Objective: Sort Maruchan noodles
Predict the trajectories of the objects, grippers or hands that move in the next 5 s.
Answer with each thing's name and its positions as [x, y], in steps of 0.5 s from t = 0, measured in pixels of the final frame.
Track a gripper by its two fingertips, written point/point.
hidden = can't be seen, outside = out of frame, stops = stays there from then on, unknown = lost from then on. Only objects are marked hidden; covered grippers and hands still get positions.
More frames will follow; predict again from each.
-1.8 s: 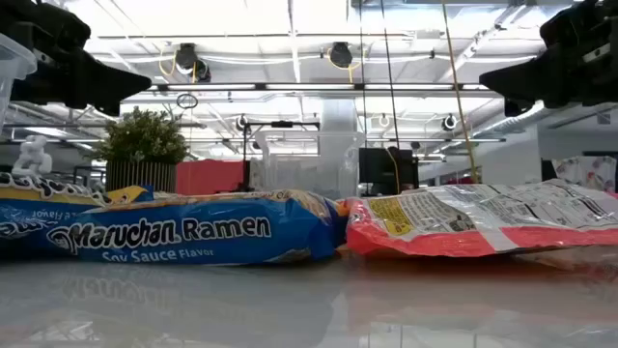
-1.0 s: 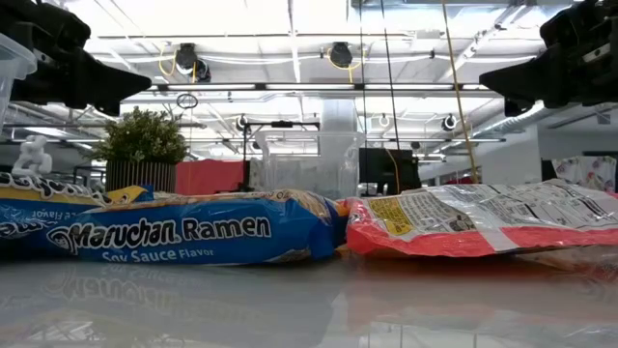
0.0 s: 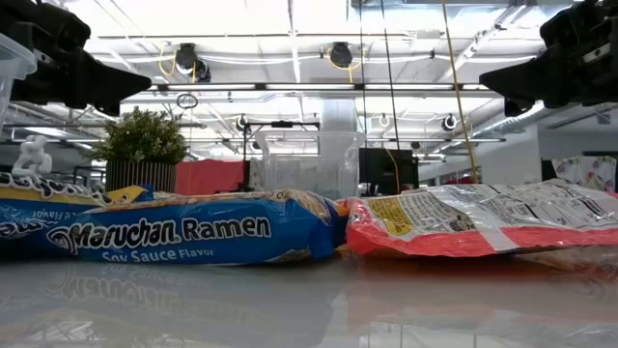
robot's right gripper: [485, 83]/[485, 83] [485, 83]/[485, 83] [485, 84]/[485, 84] [485, 83]/[485, 83] [485, 83]/[485, 83] [485, 83]/[485, 83] [485, 47]/[485, 47] outside [428, 14]/[428, 14] [457, 105]/[457, 105] [518, 161]/[519, 159]

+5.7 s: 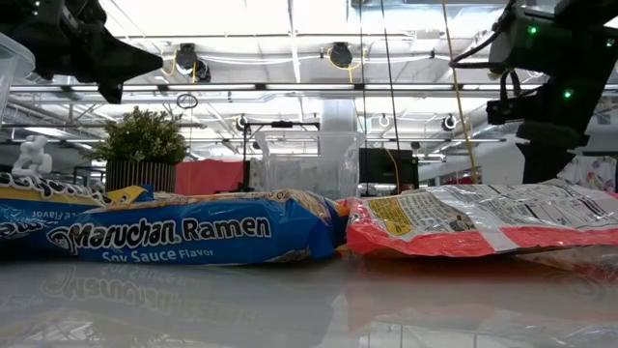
dark red ramen packet: hidden hidden hidden [460, 169] [442, 127] [413, 57] [368, 19] [344, 5] [337, 1] hidden hidden
robot's left gripper: [163, 63]/[163, 63] [179, 57]/[179, 57] [186, 50]/[186, 50] [187, 47]/[187, 47] [189, 51]/[189, 51] [192, 38]/[192, 38] [232, 16]/[233, 10] [278, 13]/outside [302, 9]/outside outside outside
robot's right gripper: [526, 190]/[530, 186] [526, 208]/[531, 202] [513, 209]/[513, 208] [475, 164]/[475, 164] [439, 80]/[439, 80] [412, 9]/[412, 9] outside outside outside outside outside

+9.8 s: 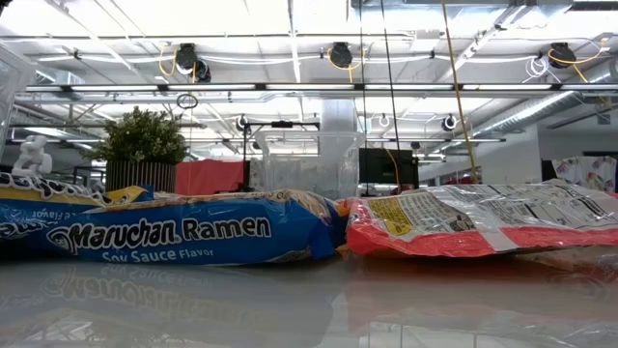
pink-red ramen packet with white label: hidden hidden hidden hidden hidden hidden hidden hidden hidden [391, 153] [373, 88]
robot's left gripper: outside outside outside outside outside outside [209, 34]/[215, 24] [218, 47]/[225, 40] [219, 46]/[227, 38] [230, 32]/[239, 20] [242, 22]/[252, 7]
robot's right gripper: outside outside outside [389, 48]/[385, 47] [410, 124]/[401, 126] [462, 164]/[448, 164] [465, 203]/[448, 199] [454, 221]/[443, 218] [425, 196]/[424, 196] [390, 120]/[390, 120] [372, 44]/[372, 44]

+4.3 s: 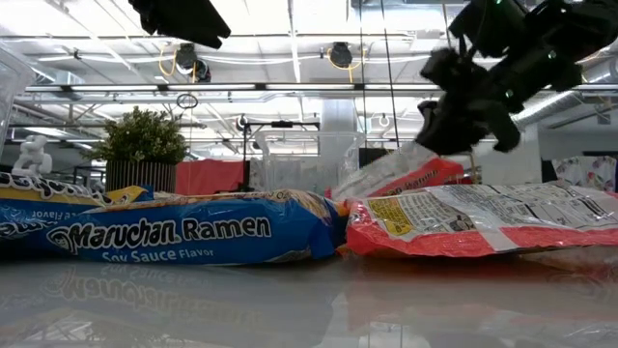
pink-red ramen packet with white label: [398, 180] [380, 114] [362, 48] [360, 48] [361, 63] [363, 79] [362, 81] stops
robot's left gripper: [222, 45]/[230, 35] [236, 24]/[245, 12] [266, 4]/outside [305, 26]/[320, 5] [336, 59]/[351, 34] [345, 77]/[361, 58] [348, 71]/[356, 62] [345, 78]/[351, 74] [342, 77]/[349, 75] stops
robot's right gripper: [403, 155]/[403, 155] [379, 71]/[379, 71] outside [365, 12]/[365, 12] [365, 20]/[365, 20] [364, 29]/[364, 29] [364, 30]/[364, 30] [369, 33]/[368, 32] [412, 18]/[407, 26] [385, 35]/[378, 45] [371, 80]/[363, 83]

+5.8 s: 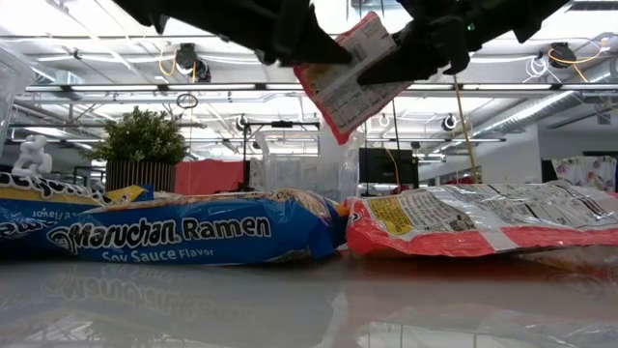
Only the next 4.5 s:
pink-red ramen packet with white label: [354, 76] [347, 52] [299, 68] [305, 115] [309, 139] [314, 166] [308, 184] stops
robot's left gripper: [338, 61]/[349, 59] [279, 29]/[294, 19] [255, 56]/[263, 46] [243, 72]/[249, 64] [244, 75]/[251, 66] [244, 75]/[251, 66] [244, 75]/[251, 66] [243, 76]/[251, 67] [248, 72]/[257, 61] [255, 67]/[265, 58]
robot's right gripper: [360, 78]/[357, 78] [347, 52]/[348, 51] [298, 75]/[303, 71] [308, 134]/[311, 126] [313, 142]/[315, 129] [317, 146]/[318, 133] [318, 102]/[322, 92] [350, 89]/[343, 91] [363, 155]/[356, 147] [342, 222]/[337, 206]

